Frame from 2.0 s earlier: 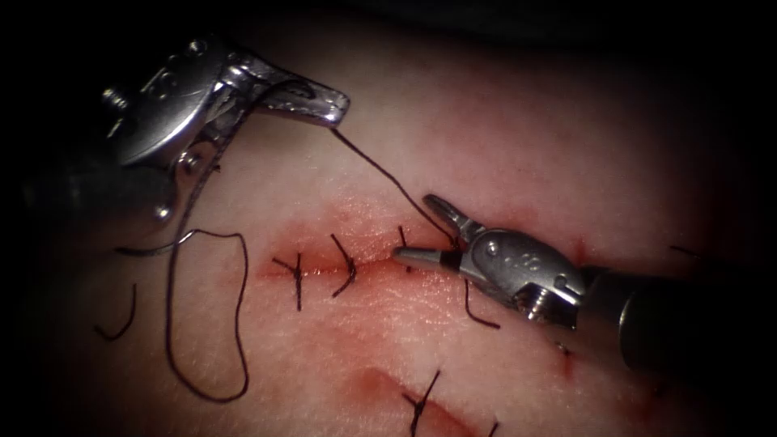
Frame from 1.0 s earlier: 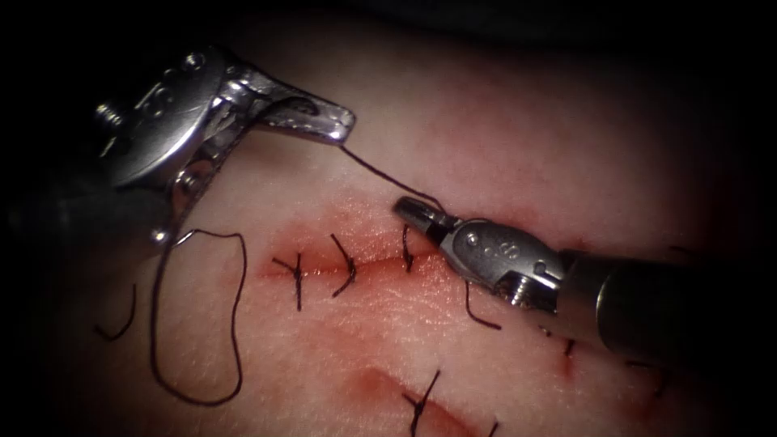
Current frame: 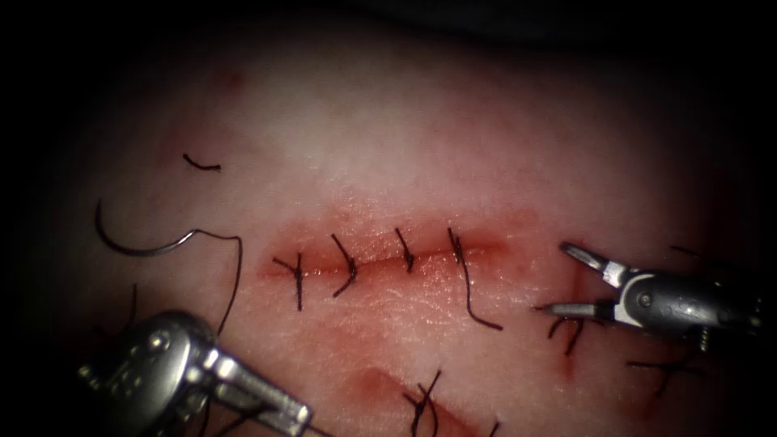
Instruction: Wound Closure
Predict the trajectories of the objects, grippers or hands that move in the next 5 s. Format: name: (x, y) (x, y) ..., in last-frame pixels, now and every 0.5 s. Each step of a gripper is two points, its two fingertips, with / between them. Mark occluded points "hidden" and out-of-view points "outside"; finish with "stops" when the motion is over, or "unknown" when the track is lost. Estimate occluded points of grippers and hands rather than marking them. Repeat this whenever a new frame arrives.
long black suture thread: (261, 395) (261, 405) (278, 384) (294, 383) (276, 354) (217, 308) (159, 266) (152, 265) (146, 264) (137, 255) (128, 246)
curved metal needle: (132, 242) (132, 242) (132, 242) (134, 242) (140, 246) (137, 245) (129, 242) (131, 244) (110, 254) (73, 269) (36, 284)
left gripper: (311, 412)/(301, 433) (310, 344)/(260, 435) (344, 239)/(333, 353) (397, 253)/(385, 341) (343, 188)/(312, 282) (247, 128)/(201, 214) outside (126, 151)/(121, 204) (159, 145)/(156, 200) (213, 136)/(213, 193) (267, 126)/(270, 187)
right gripper: (562, 245)/(535, 308) (592, 242)/(573, 303) (591, 244)/(572, 305) (588, 246)/(569, 306) (580, 248)/(559, 308) (575, 249)/(553, 310) (566, 250)/(544, 310) (552, 254)/(530, 316) (547, 258)/(524, 320) stops

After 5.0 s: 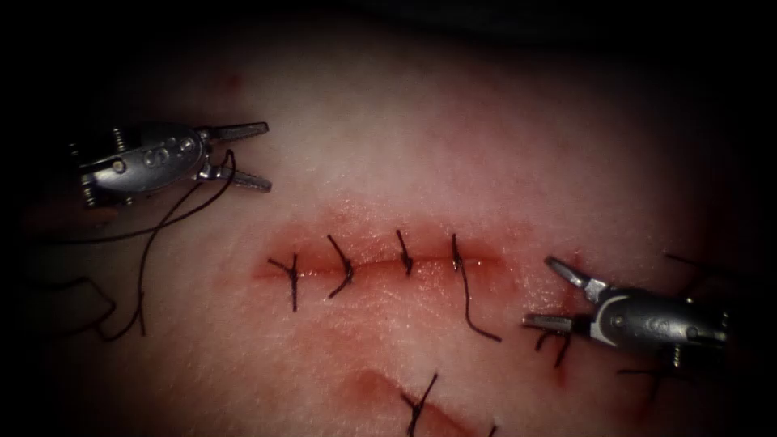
long black suture thread: (128, 246) (133, 270) (139, 293) stops
short black suture tail: (475, 323) (475, 323) (475, 323) (476, 320) (477, 318) (477, 318) (478, 320) (469, 317) (459, 313) (454, 312) (449, 315)
left gripper: (267, 126)/(270, 187) (207, 132)/(196, 232) (147, 137)/(122, 276) (311, 199)/(295, 319) (490, 274)/(487, 353) (493, 306)/(490, 354) (504, 306)/(503, 351) (492, 306)/(491, 337) (480, 306)/(480, 324) (475, 307)/(475, 317) (472, 313)/(472, 323)
right gripper: (546, 260)/(523, 320) (546, 260)/(524, 321) (546, 261)/(524, 322) (560, 264)/(537, 325) (574, 267)/(550, 328) (568, 263)/(548, 327) (565, 263)/(544, 328) (523, 256)/(507, 319) (481, 248)/(469, 310) (443, 242)/(438, 301) (418, 240)/(421, 296)

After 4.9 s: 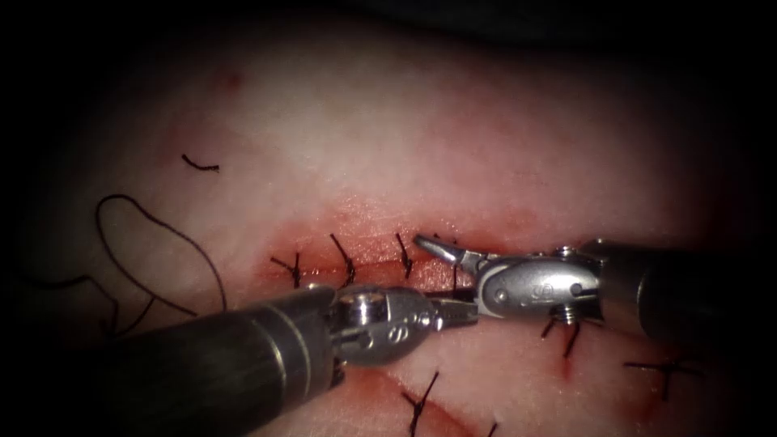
long black suture thread: (143, 291) (143, 291) (143, 291) (135, 299) (112, 316) (92, 328) (104, 333) stops
short black suture tail: (455, 313) (426, 323) (396, 333) (358, 347) (299, 356) (229, 369) (210, 234) (254, 107) (253, 138) (253, 170) (253, 195)
left gripper: (477, 310)/(477, 319) (450, 326)/(450, 336) (423, 342)/(423, 352) (379, 361)/(380, 377) (310, 366)/(311, 414) (238, 374)/(231, 435) (227, 239)/(244, 342) (270, 106)/(300, 197) (244, 143)/(267, 230) (219, 180)/(234, 264) (214, 205)/(223, 290)
right gripper: (415, 239)/(420, 295) (427, 243)/(424, 302) (439, 248)/(428, 309) (477, 241)/(461, 305) (525, 229)/(506, 294) (532, 227)/(510, 294) (529, 226)/(509, 290) (520, 226)/(499, 290) (513, 229)/(492, 293) (506, 233)/(484, 296) (503, 232)/(483, 299)

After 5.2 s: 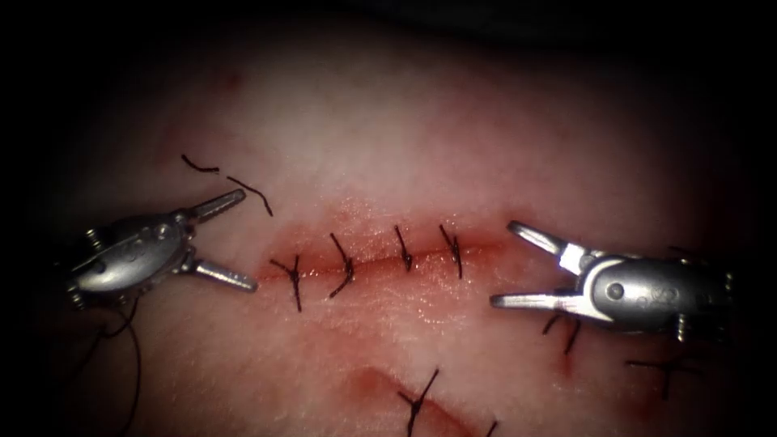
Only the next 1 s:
left gripper: (244, 194)/(255, 286) (250, 239)/(253, 342) (249, 222)/(248, 320)
right gripper: (510, 226)/(492, 301) (541, 211)/(539, 295) (551, 214)/(550, 296)

